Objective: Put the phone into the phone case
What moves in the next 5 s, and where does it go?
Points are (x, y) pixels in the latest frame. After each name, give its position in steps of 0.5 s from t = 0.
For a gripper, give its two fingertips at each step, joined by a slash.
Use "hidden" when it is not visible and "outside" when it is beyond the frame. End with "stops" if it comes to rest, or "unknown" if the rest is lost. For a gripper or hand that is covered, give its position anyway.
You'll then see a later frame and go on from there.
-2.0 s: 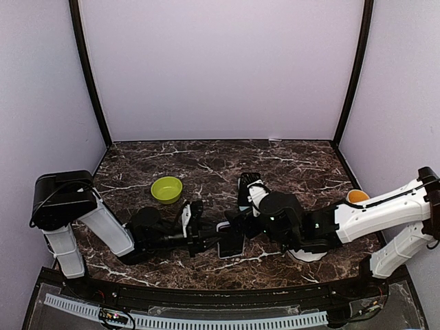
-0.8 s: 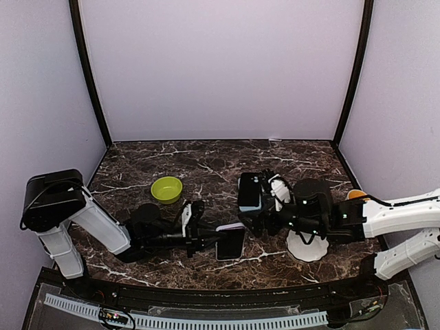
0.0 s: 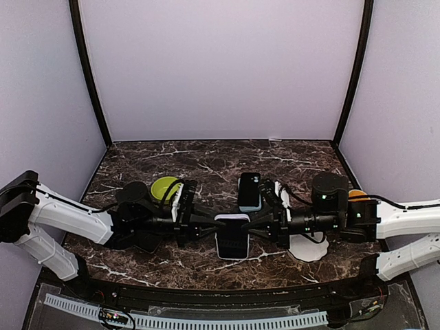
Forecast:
lavender phone case: (232, 237) (233, 234) (232, 227) (232, 220) (236, 239) (240, 251) (244, 252) (245, 256) stops
black phone: (232, 238) (233, 234) (232, 228) (232, 220) (236, 239) (240, 251) (243, 252) (245, 256) stops
robot's left gripper: (225, 223)/(225, 226) (227, 220)/(225, 231) (226, 221)/(225, 224) (224, 214)/(224, 216) (195, 182)/(206, 192) (179, 190)/(195, 198) (176, 189)/(193, 198) (176, 188)/(192, 197) (172, 191)/(191, 199) (164, 195)/(184, 199) (162, 194)/(183, 200)
robot's right gripper: (242, 227)/(243, 224) (245, 224)/(245, 220) (245, 221)/(246, 205) (241, 220)/(242, 218) (245, 229)/(246, 228) (249, 247)/(251, 247) (248, 246)/(253, 247) (248, 256)/(258, 256) (241, 241)/(257, 239) (258, 178)/(275, 180) (256, 184)/(265, 184)

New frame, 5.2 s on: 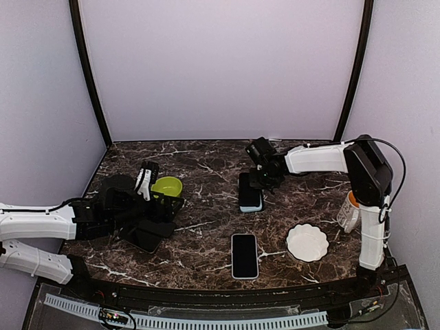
lavender phone case: (245, 256) (245, 256) (245, 256) (245, 256) (266, 256) stops
black phone: (245, 256) (245, 256) (245, 256) (245, 256) (266, 256) stops
black phone case: (250, 190) (230, 217) (210, 245) (217, 260) (238, 259) (225, 256) stops
robot's left gripper: (163, 195)/(183, 200) (162, 196)/(182, 201) (159, 195)/(179, 200) (159, 194)/(178, 199) (159, 194)/(178, 199) (159, 195)/(179, 199) (160, 195)/(179, 199) (152, 197)/(176, 199) (127, 199)/(140, 194) (134, 214)/(143, 210) (139, 220)/(146, 217)
robot's right gripper: (259, 183)/(260, 183) (257, 173)/(257, 173) (220, 235)/(221, 235) (228, 252)/(228, 252) (250, 249)/(250, 249) (236, 247)/(236, 247) (238, 247)/(242, 248) (220, 231)/(246, 229) (184, 206)/(200, 208) (172, 226)/(184, 231) (169, 228)/(178, 235)

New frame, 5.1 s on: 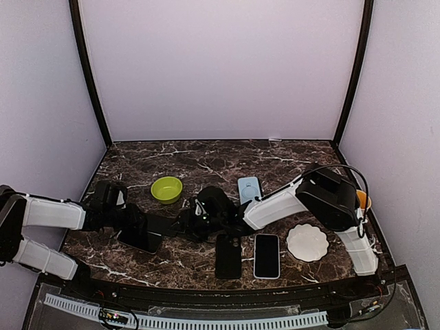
black phone case: (228, 256) (228, 256) (229, 257) (231, 258) (235, 261) (235, 261) (235, 261) (235, 261) (235, 261) (238, 261) (241, 261)
black phone: (156, 225) (159, 224) (170, 228) (199, 238) (206, 240) (206, 240) (205, 241) (205, 222) (229, 192) (257, 183) (264, 185)
robot's left gripper: (139, 220)/(146, 217) (137, 217)/(146, 214) (153, 216)/(161, 215) (188, 223)/(195, 223) (166, 201)/(184, 202) (153, 198)/(172, 198) (150, 197)/(168, 197) (152, 183)/(168, 189) (195, 218)/(202, 232) (215, 262)/(218, 271) (231, 268)/(232, 276)
robot's right gripper: (169, 228)/(178, 235) (177, 223)/(189, 227) (191, 216)/(206, 217) (204, 220)/(223, 214) (190, 236)/(209, 217) (192, 249)/(206, 227) (193, 248)/(202, 231) (186, 235)/(198, 221) (214, 175)/(233, 168) (247, 179)/(268, 175) (251, 175)/(272, 173)

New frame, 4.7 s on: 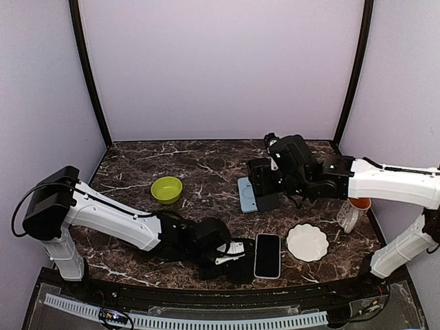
black phone case: (241, 261) (241, 261) (241, 261) (229, 262) (218, 251) stops
black phone: (263, 185) (264, 184) (266, 186) (267, 189) (259, 192) (244, 203) (227, 218) (216, 234) (215, 240) (217, 243) hidden
robot's left gripper: (226, 264)/(228, 274) (231, 242)/(235, 252) (233, 237)/(240, 247) (225, 241)/(225, 241) (196, 231)/(196, 232) (198, 229)/(207, 235) (168, 185)/(192, 194) (139, 166)/(166, 171) (136, 159)/(163, 165) stops
robot's right gripper: (250, 176)/(272, 173) (251, 175)/(272, 173) (253, 178)/(275, 176) (254, 180)/(276, 178) (245, 184)/(268, 182) (246, 183)/(268, 181) (226, 198)/(249, 193) (204, 234)/(225, 225) (202, 237)/(223, 227) (202, 240)/(223, 230) (204, 241)/(225, 233)

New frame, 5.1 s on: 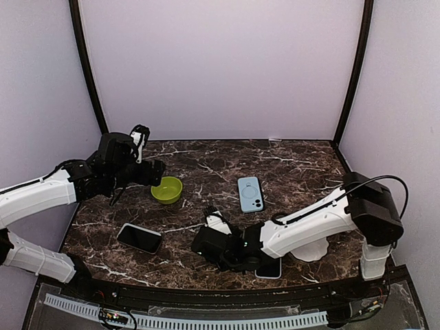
robot's right gripper: (205, 242)/(226, 233) (207, 243)/(228, 236) (207, 245)/(229, 235) (208, 246)/(217, 242) (216, 255)/(219, 253) (217, 252)/(221, 251) (221, 235)/(244, 230) (240, 254)/(244, 253) (235, 255)/(245, 252) (213, 255)/(242, 246) (217, 261)/(242, 252)

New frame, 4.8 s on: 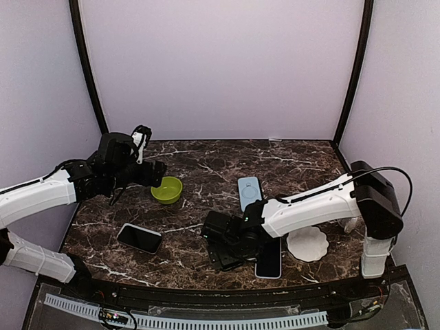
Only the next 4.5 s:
black phone case: (224, 249) (225, 248) (215, 229) (201, 204) (197, 202) (199, 211) (201, 220) (202, 226) stops
black phone: (224, 248) (225, 248) (215, 228) (201, 204) (197, 202) (199, 211) (201, 220) (202, 226) stops
robot's left gripper: (138, 160)/(165, 167) (138, 160)/(165, 167) (160, 166)/(178, 174) (179, 172)/(187, 179) (184, 173)/(185, 173) (186, 178)/(186, 179) (193, 208)/(192, 210) stops
robot's right gripper: (215, 261)/(244, 251) (219, 261)/(241, 252) (216, 244)/(239, 234) (199, 203)/(226, 195) (188, 205)/(214, 195) (189, 211)/(222, 193) (208, 211)/(216, 195) (207, 207)/(209, 203) (204, 215)/(213, 198) (211, 217)/(211, 215)

